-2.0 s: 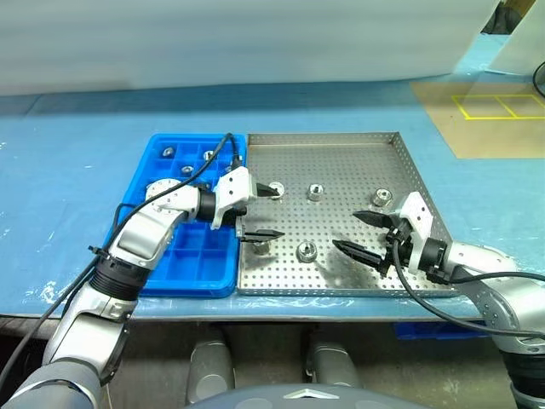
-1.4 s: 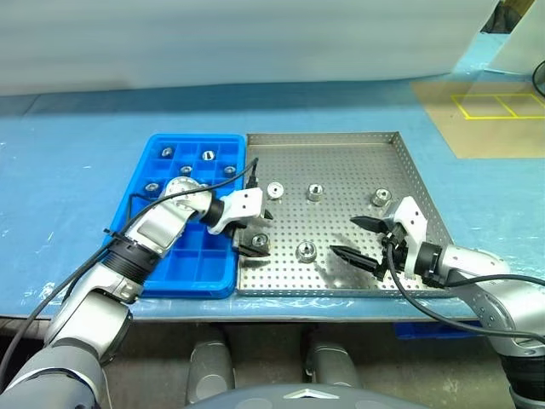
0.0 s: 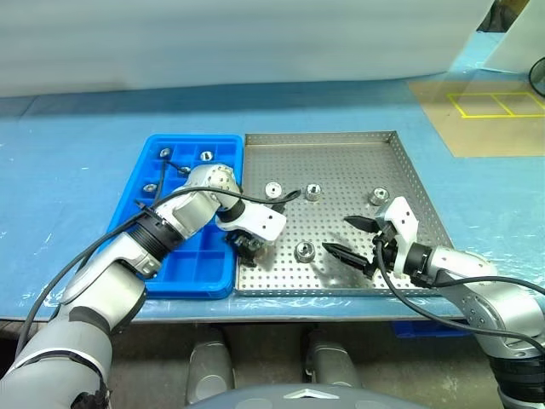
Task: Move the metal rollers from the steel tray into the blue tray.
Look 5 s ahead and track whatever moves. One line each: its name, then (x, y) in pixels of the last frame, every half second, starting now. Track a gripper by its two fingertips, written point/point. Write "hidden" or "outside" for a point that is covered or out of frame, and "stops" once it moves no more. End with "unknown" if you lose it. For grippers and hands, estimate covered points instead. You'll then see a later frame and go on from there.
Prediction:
metal roller: (258, 245) (264, 224) (272, 197) (246, 180) (209, 182) hidden hidden hidden hidden hidden hidden
metal roller: (273, 191) hidden hidden (281, 190) (292, 191) (297, 192) (297, 192) (298, 192) (299, 191) (297, 190) (289, 190)
metal roller: (313, 193) (313, 192) (314, 192) (321, 193) hidden hidden hidden hidden hidden (336, 193) (331, 193)
metal roller: (305, 251) (305, 251) (306, 251) (311, 253) (320, 255) (324, 256) (324, 256) (324, 256) (325, 256) (324, 256) (318, 254)
metal roller: (378, 197) hidden hidden (393, 200) (403, 204) (410, 208) (410, 209) (411, 209) (413, 209) hidden hidden
left gripper: (265, 241)/(255, 263) (271, 220)/(268, 237) (280, 192)/(284, 205) (247, 173)/(258, 182) (206, 174)/(220, 178) (176, 185)/(192, 186) (152, 199)/(168, 198) (154, 213)/(171, 212) (143, 194)/(184, 192) (208, 162)/(246, 172) (251, 162)/(278, 181)
right gripper: (344, 218)/(322, 244) (339, 211)/(318, 237) (335, 201)/(313, 228) (316, 184)/(296, 212) (290, 179)/(275, 208) (279, 178)/(266, 208) (276, 174)/(263, 204) (275, 176)/(262, 206) (277, 172)/(264, 203) (304, 164)/(284, 188) (326, 169)/(302, 189)

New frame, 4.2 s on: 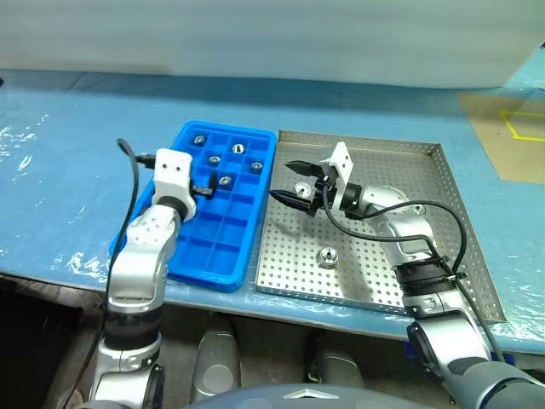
metal roller: (301, 191) (294, 190) (286, 190) (280, 190) (281, 190) (280, 188) (288, 153) (254, 163) (221, 172) (194, 182) (192, 194)
metal roller: hidden (336, 193) (327, 192) (321, 192) (321, 192) (321, 192) (320, 192) hidden hidden hidden hidden
metal roller: (328, 257) (322, 256) (315, 254) (311, 252) (311, 252) (311, 252) (311, 252) (316, 254) (321, 256) (324, 257) (325, 257)
metal roller: (416, 210) hidden hidden hidden hidden hidden (391, 199) (398, 203) (406, 207) (412, 210) (413, 210)
left gripper: (173, 171)/(215, 173) (232, 155)/(267, 172) (264, 166)/(286, 186) (278, 173)/(298, 197) (283, 179)/(295, 203) (282, 182)/(289, 193) (290, 148)/(300, 158) (254, 158)/(266, 165) (217, 167)/(232, 172) (187, 178)/(204, 180) (179, 187)/(205, 189)
right gripper: (284, 164)/(269, 192) (317, 164)/(295, 186) (331, 171)/(306, 191) (341, 178)/(313, 195) (341, 177)/(313, 194) (338, 178)/(311, 195) (330, 176)/(304, 195) (310, 175)/(288, 196) (291, 173)/(273, 198) (275, 171)/(261, 199) (276, 172)/(262, 200)

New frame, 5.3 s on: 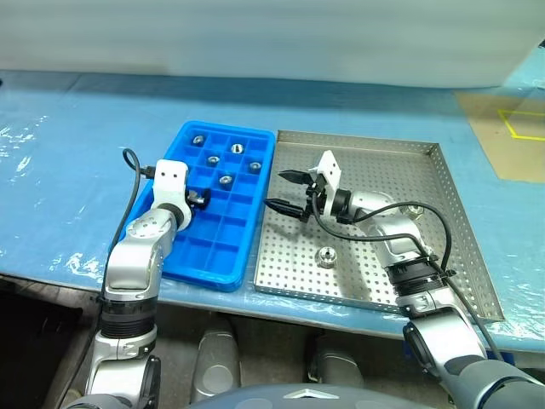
metal roller: hidden hidden hidden (131, 231) (119, 240) (119, 240) (119, 240) hidden hidden hidden (161, 214)
metal roller: (192, 198) hidden hidden (164, 213) (152, 220) (152, 220) (152, 220) (159, 216) (172, 210) (185, 204) (192, 201)
metal roller: hidden hidden hidden (317, 192) (307, 189) (305, 189) (299, 170) (269, 172) (225, 196) (181, 219) (163, 241)
metal roller: (326, 257) (327, 257) (317, 254) (307, 252) (299, 250) (299, 250) (299, 250) (305, 252) (314, 254) (324, 256) (330, 259)
metal roller: (415, 210) (416, 210) hidden hidden (371, 192) (371, 192) (372, 192) (381, 196) (395, 203) (410, 209) (417, 214)
metal roller: (426, 254) hidden hidden hidden (384, 233) (384, 233) hidden hidden hidden (422, 253) (430, 259)
left gripper: (171, 187)/(209, 189) (204, 160)/(243, 168) (253, 159)/(284, 177) (292, 162)/(316, 187) (305, 171)/(324, 196) (305, 179)/(316, 195) (298, 164)/(309, 175) (266, 167)/(279, 176) (219, 191)/(234, 198) (172, 215)/(190, 219) (155, 238)/(174, 240)
right gripper: (278, 173)/(264, 201) (284, 172)/(267, 199) (318, 181)/(296, 205) (348, 190)/(321, 210) (365, 199)/(335, 218) (370, 200)/(337, 217) (354, 190)/(324, 209) (327, 181)/(302, 204) (300, 178)/(281, 204) (272, 176)/(260, 204) (268, 178)/(255, 207)

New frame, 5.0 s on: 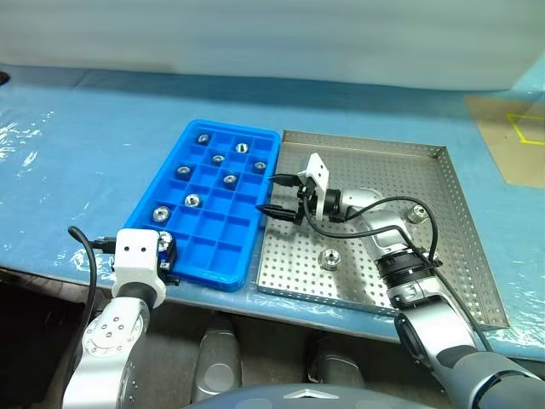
metal roller: (161, 214) hidden hidden (143, 222) (134, 229) (135, 228) (135, 228) (139, 226) hidden (173, 208) (172, 208)
metal roller: (192, 201) (195, 200) (193, 201) (177, 206) (166, 211) (168, 210) (168, 211) (170, 209) (182, 204) (197, 198) hidden
metal roller: (330, 259) (332, 260) (330, 259) (317, 255) (308, 251) (309, 251) (308, 252) (289, 206) (249, 180) (220, 196) hidden
metal roller: (417, 214) (421, 215) (419, 214) (399, 204) (386, 199) (387, 199) (386, 199) (391, 200) (405, 207) (422, 217) (428, 219)
metal roller: (430, 259) (433, 260) (434, 261) hidden (398, 239) (399, 239) (399, 239) hidden (422, 255) (432, 262) hidden
left gripper: (155, 238)/(174, 240) (170, 215)/(198, 221) (196, 189)/(232, 202) (250, 175)/(280, 204) (272, 180)/(294, 215) (269, 183)/(290, 218) (266, 186)/(287, 220) (245, 188)/(269, 219) (211, 197)/(242, 222) (193, 209)/(229, 229) (200, 204)/(235, 225)
right gripper: (268, 178)/(255, 207) (274, 180)/(261, 209) (285, 186)/(273, 216) (318, 206)/(305, 239) (326, 228)/(313, 262) (309, 235)/(295, 269) (308, 243)/(299, 262) (291, 200)/(280, 214) (251, 174)/(241, 188) (222, 189)/(214, 204) (233, 192)/(223, 209)

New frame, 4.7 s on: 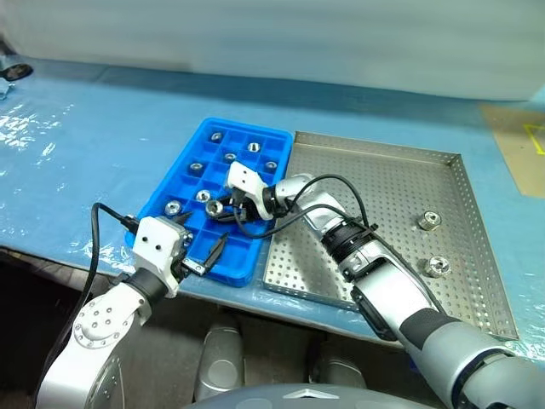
metal roller: (173, 208) (171, 209) (169, 209) (161, 212) (145, 220) (138, 225) (134, 227) (134, 228) (139, 224) (150, 218) (155, 216)
metal roller: (203, 196) hidden hidden hidden (176, 205) (169, 209) (166, 210) (165, 210) (173, 207) hidden (187, 201)
metal roller: (214, 208) hidden hidden hidden hidden hidden hidden hidden hidden hidden (209, 224)
metal roller: (429, 221) (426, 219) (424, 216) (422, 215) hidden (385, 197) (375, 191) (359, 181) (298, 161) (262, 166) (244, 185)
metal roller: (438, 267) hidden hidden hidden (404, 242) (400, 240) (397, 239) (397, 239) hidden hidden hidden
left gripper: (192, 213)/(228, 233) (206, 198)/(239, 220) (220, 184)/(250, 207) (238, 170)/(265, 196) (265, 170)/(289, 199) (281, 172)/(304, 203) (281, 174)/(303, 204) (272, 175)/(293, 205) (246, 182)/(272, 211) (228, 194)/(258, 220) (215, 204)/(247, 228)
right gripper: (216, 200)/(209, 216) (244, 186)/(233, 204) (272, 172)/(257, 192) (303, 162)/(284, 183) (349, 170)/(327, 186) (379, 176)/(358, 193) (378, 178)/(359, 193) (363, 176)/(347, 186) (300, 155)/(286, 167) (263, 159)/(252, 174) (245, 177)/(236, 193)

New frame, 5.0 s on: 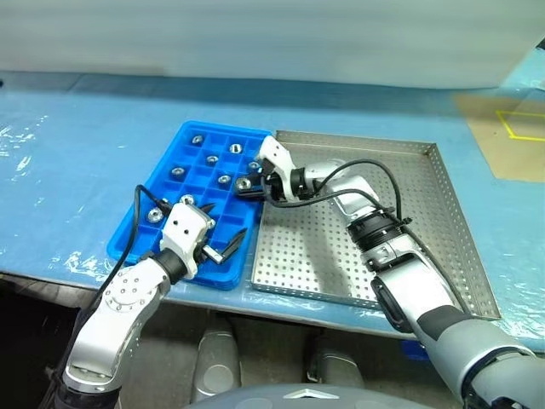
metal roller: (155, 216) hidden hidden hidden (138, 225) (128, 232) (120, 237) (117, 240) (117, 240) (119, 238) (126, 233)
metal roller: (187, 201) (197, 198) (200, 197) (185, 202) (170, 208) (160, 213) (152, 217) (149, 219) (150, 220) (151, 219) (158, 215)
metal roller: (244, 185) (242, 195) (245, 205) hidden hidden (196, 209) hidden hidden hidden hidden hidden
metal roller: hidden (432, 261) (435, 262) (418, 252) (401, 242) (391, 236) (381, 232) (371, 231) (360, 223) (340, 206) (312, 189)
left gripper: (215, 204)/(247, 228) (209, 205)/(242, 228) (211, 199)/(244, 223) (247, 188)/(275, 216) (278, 183)/(301, 215) (297, 186)/(317, 220) (307, 190)/(325, 225) (308, 192)/(325, 228) (301, 190)/(319, 225) (286, 186)/(306, 219) (265, 186)/(288, 216)
right gripper: (245, 177)/(236, 193) (244, 187)/(235, 204) (248, 183)/(238, 210) (304, 179)/(287, 200) (355, 186)/(331, 203) (381, 209)/(353, 222) (388, 223)/(367, 233) (383, 225)/(367, 233) (371, 217)/(352, 226) (348, 200)/(329, 209) (316, 182)/(298, 193)

